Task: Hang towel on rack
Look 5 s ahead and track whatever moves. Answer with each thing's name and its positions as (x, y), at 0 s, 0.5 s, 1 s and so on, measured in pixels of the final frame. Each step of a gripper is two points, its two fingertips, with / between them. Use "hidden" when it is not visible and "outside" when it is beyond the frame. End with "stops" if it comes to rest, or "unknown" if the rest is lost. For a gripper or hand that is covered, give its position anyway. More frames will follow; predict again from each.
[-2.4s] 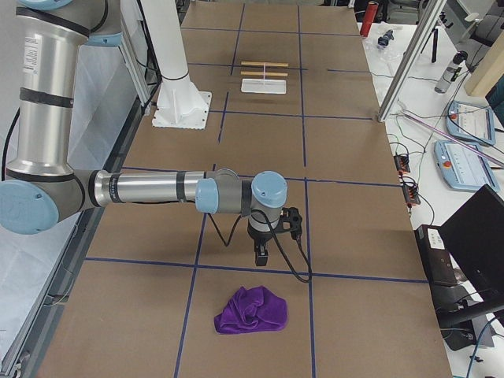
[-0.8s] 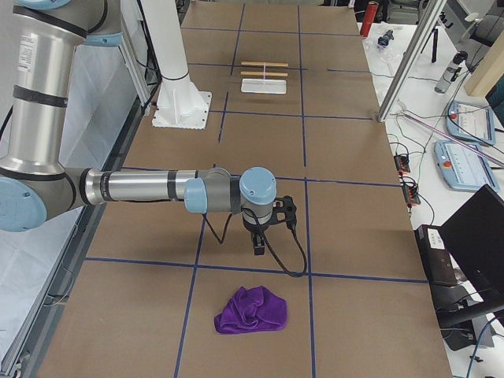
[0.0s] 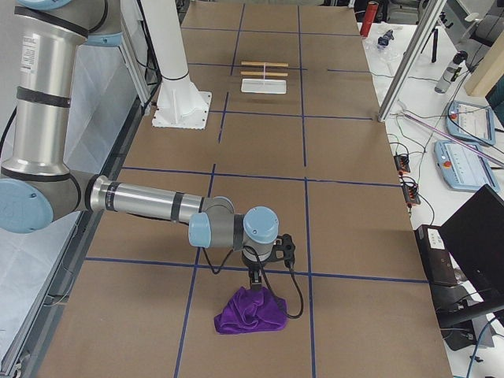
purple towel: (252, 312) (252, 312) (252, 312) (252, 313) (258, 273) (264, 231) (270, 179) (274, 114) (277, 88) (277, 79) (277, 72)
robot's left gripper: outside outside outside outside outside outside outside (295, 15)/(297, 15) (284, 47)/(293, 44) (271, 65)/(285, 64) (265, 74)/(279, 74)
robot's right gripper: (252, 257)/(254, 284) (259, 280)/(262, 307) (256, 289)/(258, 310) (255, 301)/(255, 301) (266, 281)/(266, 281) (275, 217)/(275, 218) (280, 135)/(279, 135) (279, 76)/(279, 76) (281, 54)/(280, 54) (283, 40)/(283, 40) (284, 35)/(283, 35)

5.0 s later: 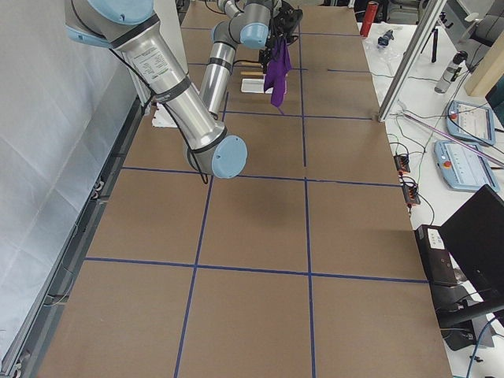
purple towel: (277, 72) (275, 70) (273, 67) (271, 65) (270, 64) (270, 66) (274, 76) (275, 82) (273, 80) stops
robot's left gripper: (265, 74)/(279, 74) (263, 78)/(277, 78) (263, 78)/(278, 78) (263, 78)/(278, 78) (265, 80)/(276, 80) (271, 80)/(271, 80) (277, 79)/(278, 79) (283, 68)/(283, 67) (278, 60)/(278, 60) stops
robot's right gripper: (284, 35)/(284, 35) (282, 32)/(282, 32) (279, 29)/(279, 29) (274, 27)/(274, 28) (273, 24)/(273, 24) (272, 25)/(272, 25) (275, 29)/(268, 41) (283, 33)/(271, 54) (287, 44)/(275, 64) (293, 69)/(281, 89) (296, 77)/(285, 96)

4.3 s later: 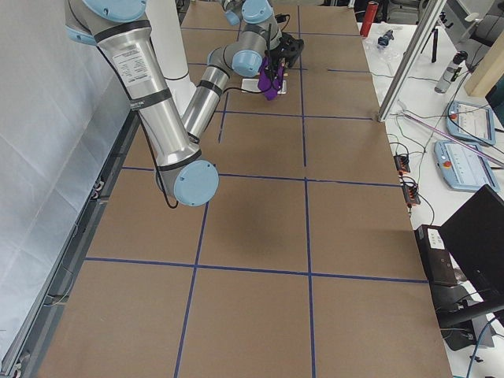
robot's left gripper: (276, 58)/(276, 58) (278, 56)/(278, 56) (278, 57)/(279, 57) (273, 57)/(283, 57) (281, 43)/(290, 44) (291, 16)/(295, 21) outside outside outside stops
robot's right gripper: (290, 59)/(278, 79) (295, 75)/(284, 95) (296, 78)/(285, 98) (297, 80)/(285, 99) (299, 106)/(290, 126) (304, 154)/(300, 176) (299, 206)/(300, 231) (286, 226)/(287, 254) (281, 227)/(282, 255) (280, 227)/(281, 254) (277, 228)/(277, 256)

